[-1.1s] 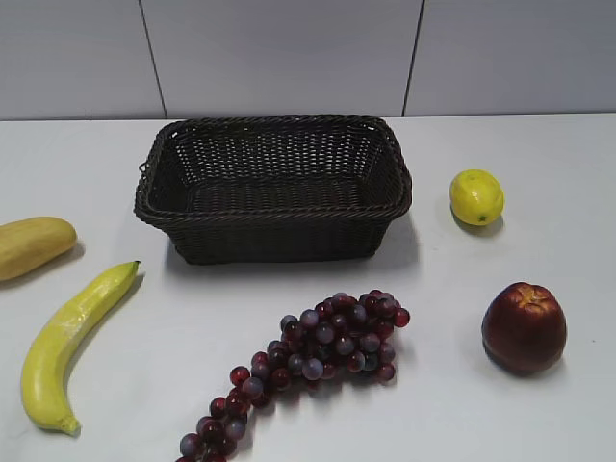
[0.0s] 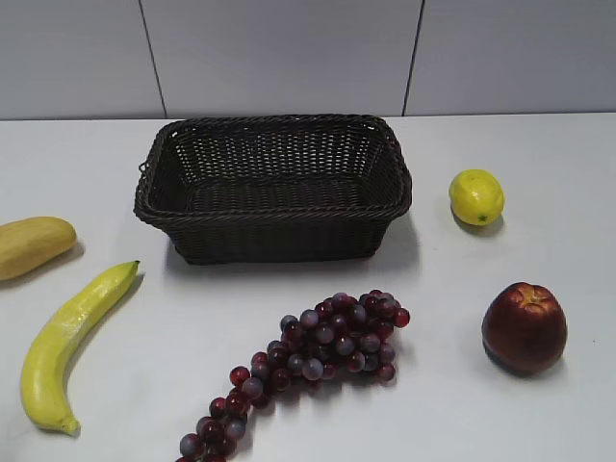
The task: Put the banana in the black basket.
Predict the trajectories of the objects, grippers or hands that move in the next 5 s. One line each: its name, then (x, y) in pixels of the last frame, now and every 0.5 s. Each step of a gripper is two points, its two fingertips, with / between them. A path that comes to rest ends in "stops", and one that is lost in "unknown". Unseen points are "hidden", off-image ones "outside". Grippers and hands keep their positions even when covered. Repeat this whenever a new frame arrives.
yellow banana: (67, 342) (67, 342) (67, 342) (61, 340) (54, 339) (59, 196) (140, 64) (239, 122) (239, 177) (223, 187) (220, 188)
robot's left gripper: outside outside outside/(60, 275) (24, 340)/(87, 348) (44, 353)/(84, 358) (25, 164)/(69, 169) (143, 60)/(179, 68) (245, 119)/(273, 133) (237, 119)/(281, 139) (116, 47)/(169, 62) outside/(22, 73)

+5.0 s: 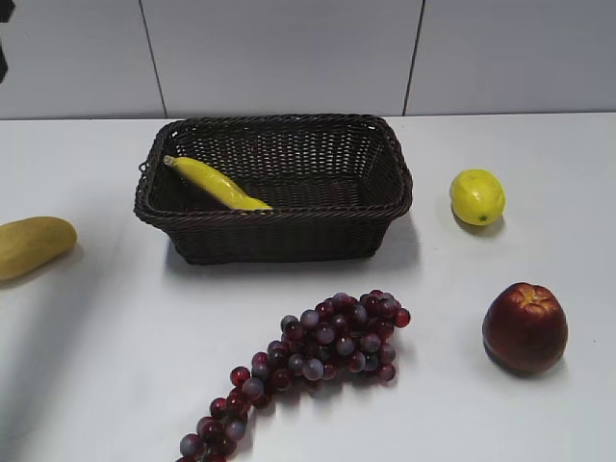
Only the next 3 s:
robot's left gripper: outside/(12, 68) outside outside outside outside outside outside

